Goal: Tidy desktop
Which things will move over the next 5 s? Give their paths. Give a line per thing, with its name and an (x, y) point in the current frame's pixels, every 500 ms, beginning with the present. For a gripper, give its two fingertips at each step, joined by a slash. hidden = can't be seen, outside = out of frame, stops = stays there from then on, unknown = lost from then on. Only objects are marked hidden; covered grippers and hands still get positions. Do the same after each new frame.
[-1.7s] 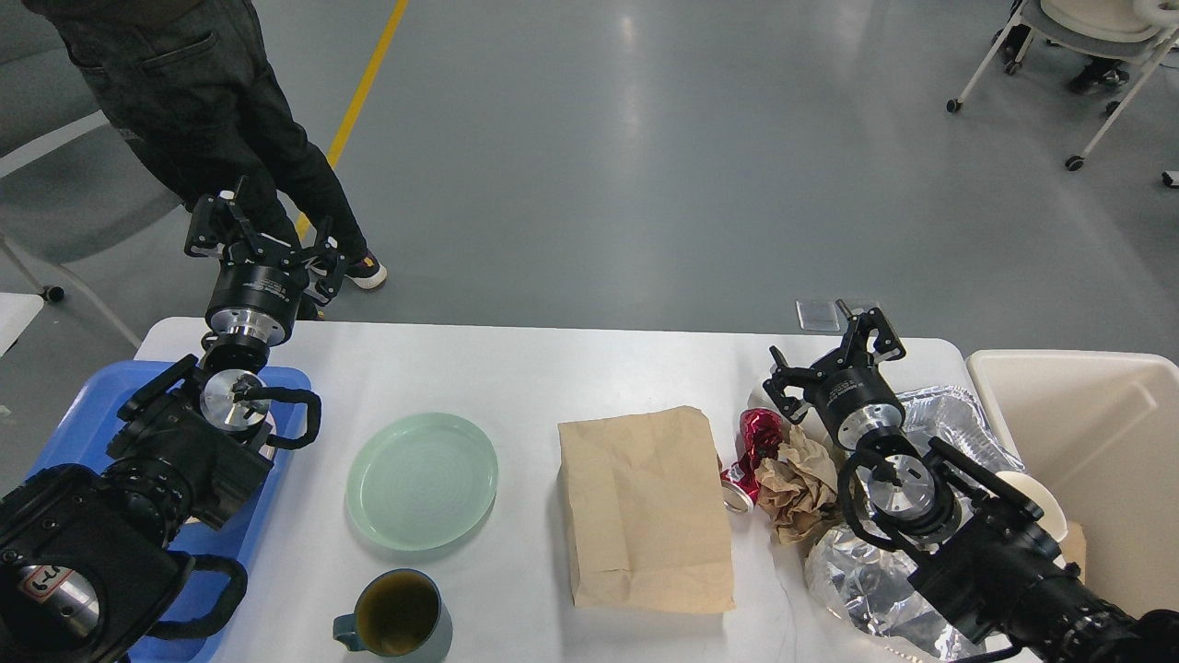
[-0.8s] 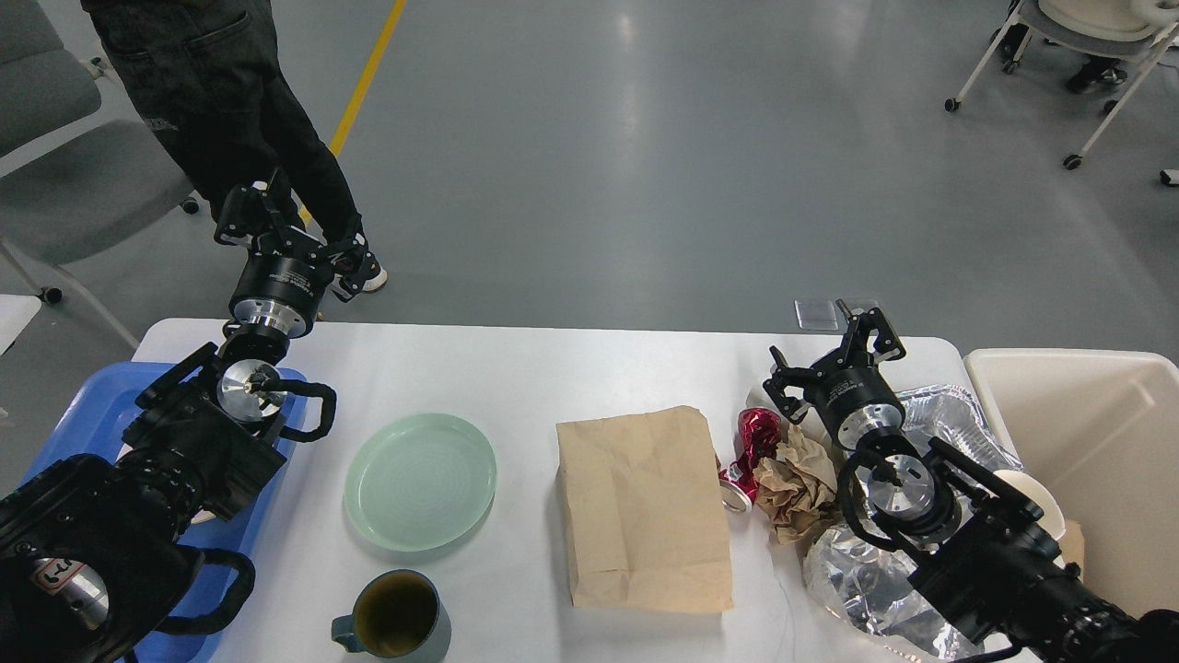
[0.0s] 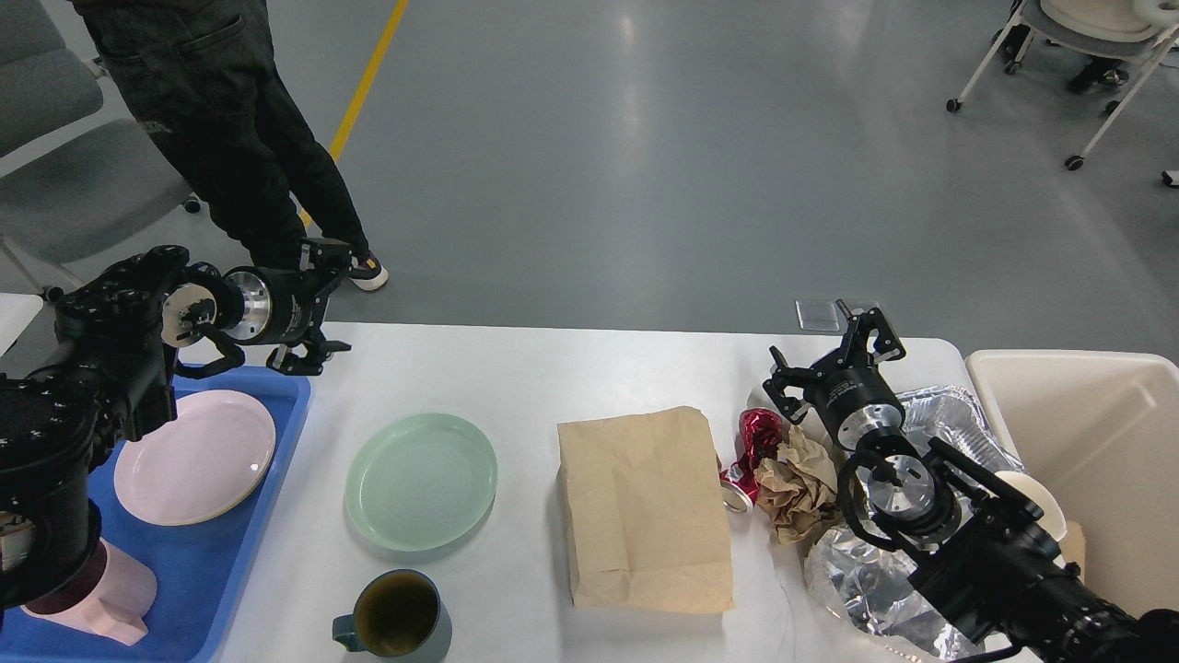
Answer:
dark teal mug: (398, 617) (398, 617) (398, 617) (398, 617) (398, 617) (398, 617) (398, 617) (404, 611) (402, 549) (305, 491) (174, 530)
robot's left gripper: (355, 283)/(334, 348) (243, 387)/(158, 411) (255, 374)/(158, 373) (329, 326)/(237, 338) (416, 488)/(333, 471) (395, 580)/(316, 558) (384, 584)/(334, 570) (362, 595)/(362, 595) (377, 553)/(377, 553) (264, 462)/(264, 462) (109, 541)/(109, 541)

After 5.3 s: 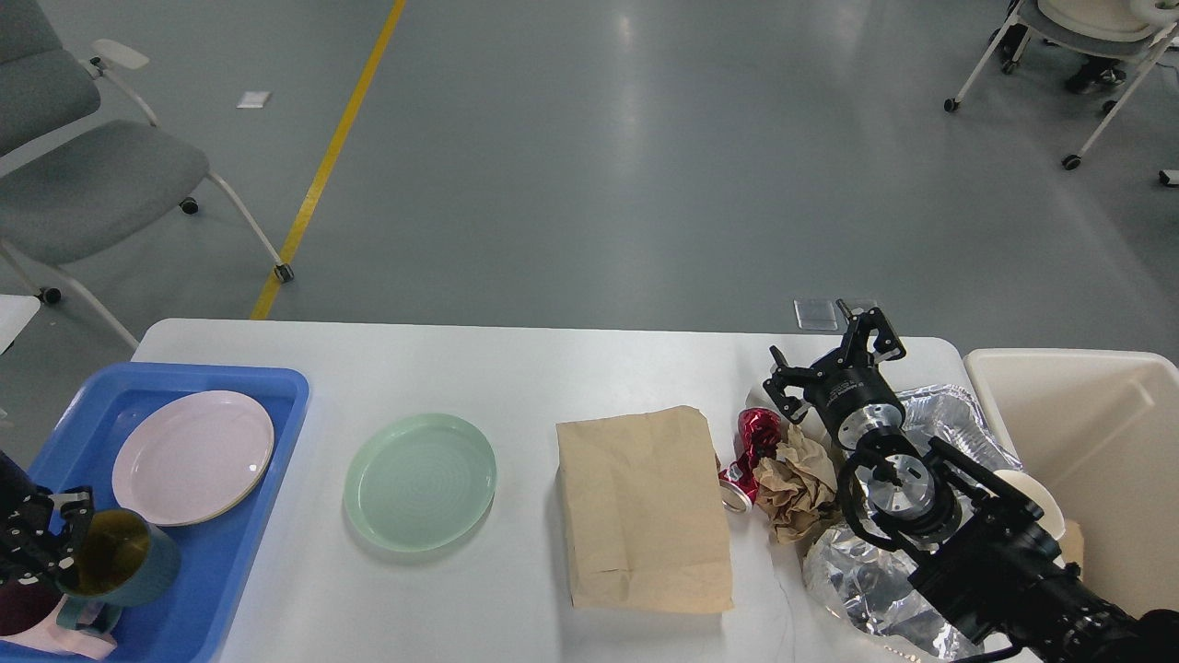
dark teal mug: (120, 562) (145, 566) (158, 567) stops
robot's left gripper: (63, 573)/(63, 573) (81, 592)/(79, 593) (144, 572)/(85, 599) (129, 527)/(33, 563) (198, 338)/(100, 339) (295, 343)/(204, 330) (391, 440)/(318, 430) (359, 460)/(288, 455) (377, 471)/(312, 474) (363, 486)/(330, 490) (341, 486)/(336, 487)

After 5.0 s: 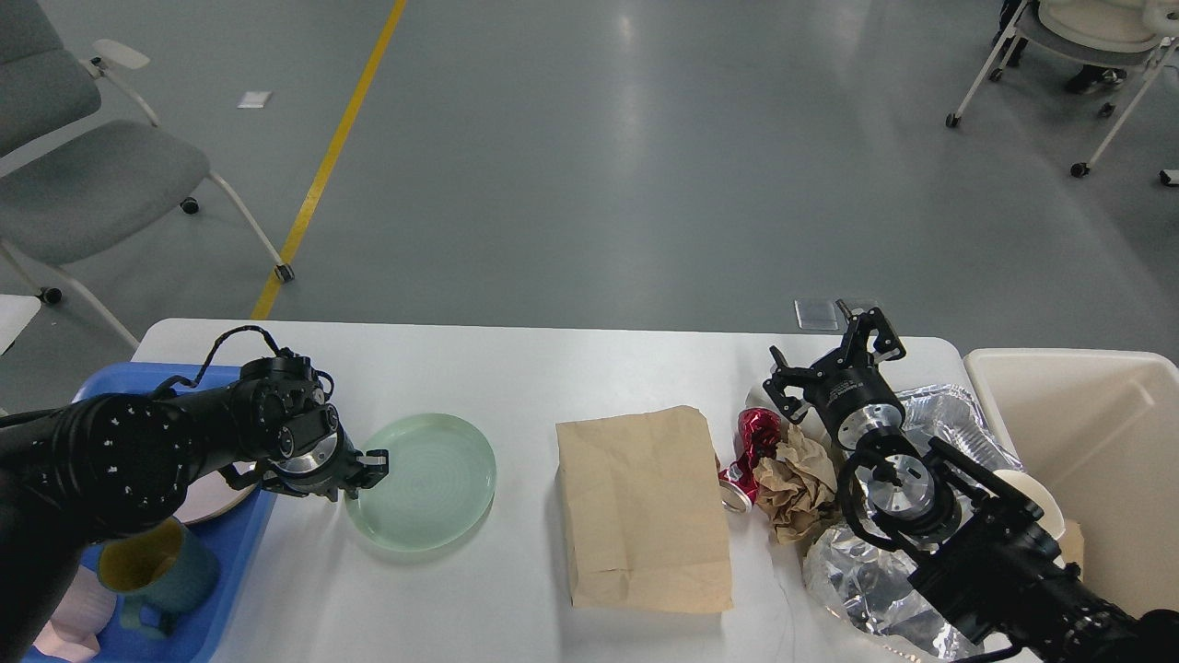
light green plate: (422, 483) (406, 486) (392, 420) (394, 337) (335, 234) (215, 323) (158, 393) (167, 434) (195, 453) stops
robot's left gripper: (341, 486)/(336, 487) (322, 494)/(322, 494) (305, 416)/(305, 416) (308, 330)/(308, 330) (260, 201)/(260, 201) (123, 342)/(123, 342) (56, 428)/(56, 428) (73, 461)/(61, 468) (103, 432)/(29, 478) (119, 322)/(68, 382) (143, 290)/(179, 354)

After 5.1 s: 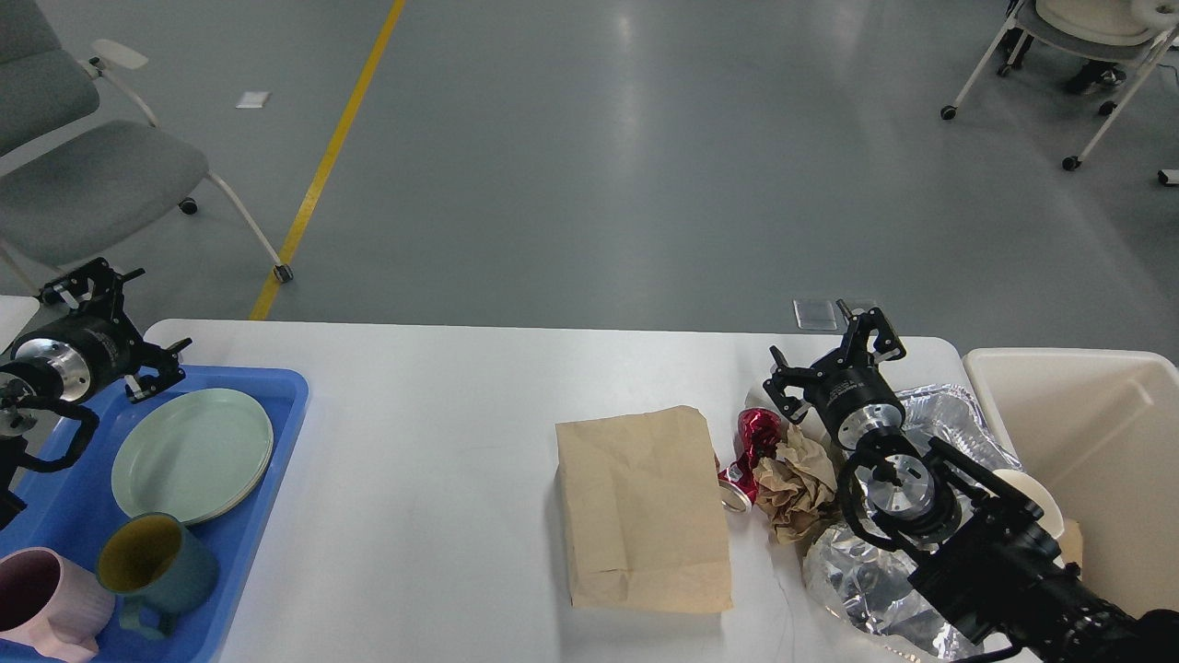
robot's left gripper: (137, 275)/(182, 337) (142, 256)/(212, 299) (165, 189)/(242, 232) (220, 221)/(294, 260) (275, 253)/(343, 290) (298, 277)/(366, 311) stops
robot's right gripper: (839, 301)/(779, 343) (839, 301)/(779, 343) (839, 301)/(779, 342) (839, 301)/(779, 342) (840, 301)/(780, 342) (840, 301)/(780, 342) (840, 301)/(780, 342) (840, 301)/(780, 342) (833, 290)/(773, 332) (918, 234)/(853, 279) (936, 244)/(871, 288)

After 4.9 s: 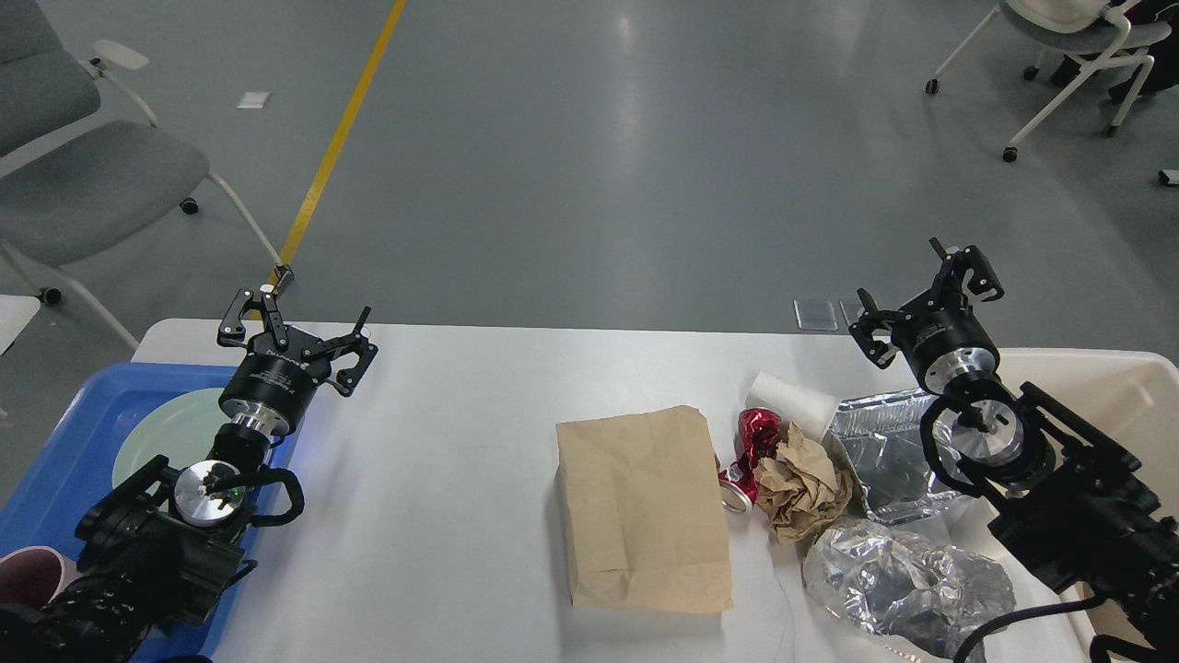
brown paper bag: (645, 510) (645, 510) (645, 510) (645, 510) (645, 510) (645, 510) (645, 510) (645, 510) (645, 512) (626, 515) (651, 462)
robot's right gripper: (932, 238)/(867, 283) (974, 243)/(907, 288) (888, 134)/(848, 202) (769, 250)/(831, 275) (732, 374)/(810, 383) (765, 318)/(858, 314) (701, 425)/(779, 432) (661, 458)/(732, 473) (668, 476)/(701, 484) (672, 495)/(672, 495) (683, 417)/(683, 417)

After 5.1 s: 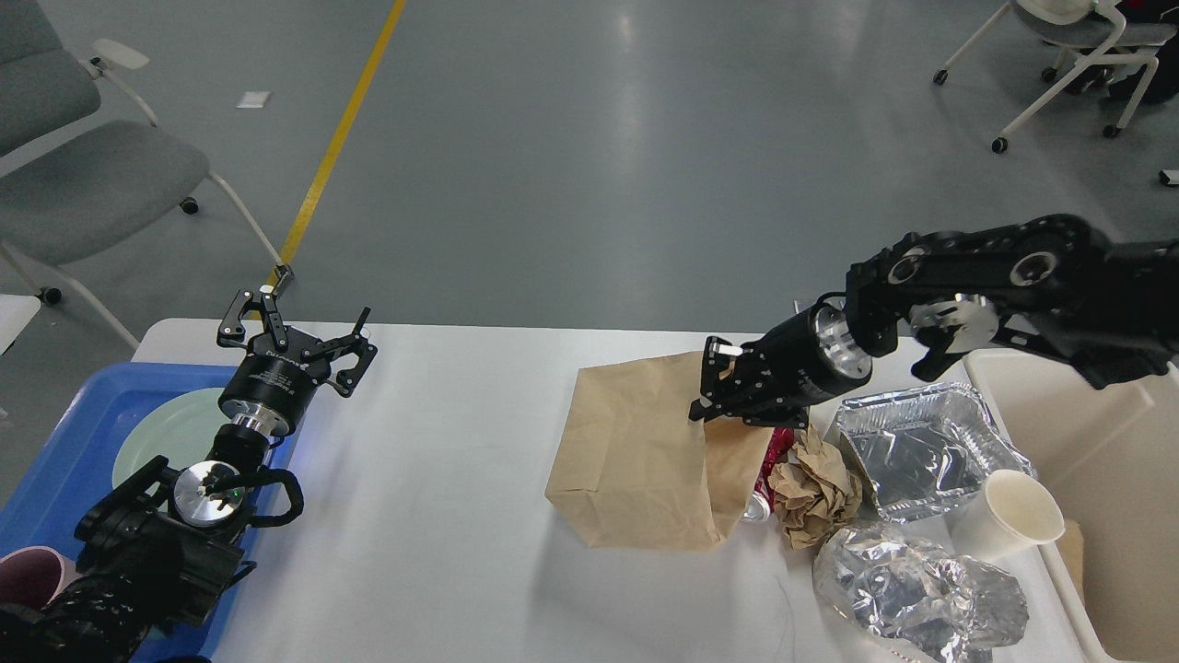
brown paper bag: (656, 453) (771, 322) (993, 243) (1155, 379) (1143, 599) (1146, 630) stops
white paper cup: (1008, 516) (1008, 516) (1008, 516) (1008, 516) (1008, 516) (1008, 516) (1008, 516) (1008, 516) (1008, 516) (1009, 516) (1037, 527)
robot's right gripper: (687, 397)/(687, 397) (730, 225)/(730, 225) (944, 114)/(944, 114) outside outside (1052, 268)/(1136, 302) (897, 276)/(999, 287) (954, 355)/(1050, 382) (1046, 488)/(1136, 535) (1050, 523)/(1120, 562) (1073, 516)/(1077, 519)

